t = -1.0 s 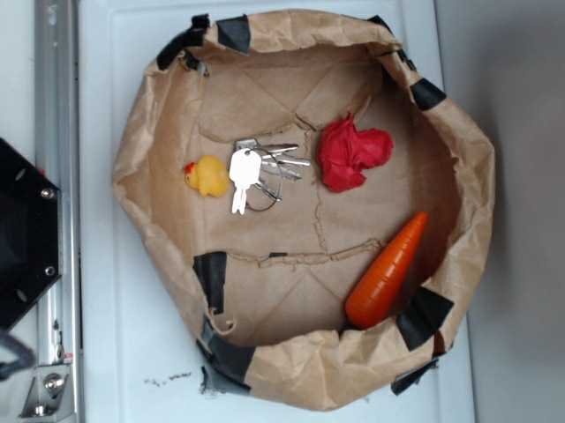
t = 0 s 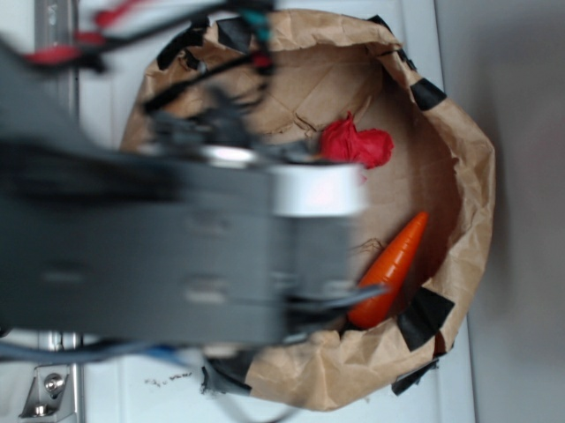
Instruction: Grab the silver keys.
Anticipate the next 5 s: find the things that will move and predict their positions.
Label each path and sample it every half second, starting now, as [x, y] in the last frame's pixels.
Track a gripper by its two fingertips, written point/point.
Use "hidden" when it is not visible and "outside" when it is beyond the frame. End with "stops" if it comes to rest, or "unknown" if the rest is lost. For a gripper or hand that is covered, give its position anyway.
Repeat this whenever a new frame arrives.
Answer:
robot's right gripper: [213, 214]/[262, 312] [265, 200]/[339, 258] [256, 196]/[331, 244] [257, 196]/[332, 243] [254, 197]/[326, 243] [260, 196]/[324, 237] [253, 192]/[315, 236] [224, 180]/[280, 224] [235, 193]/[268, 218] [234, 200]/[257, 218] [249, 205]/[267, 218]

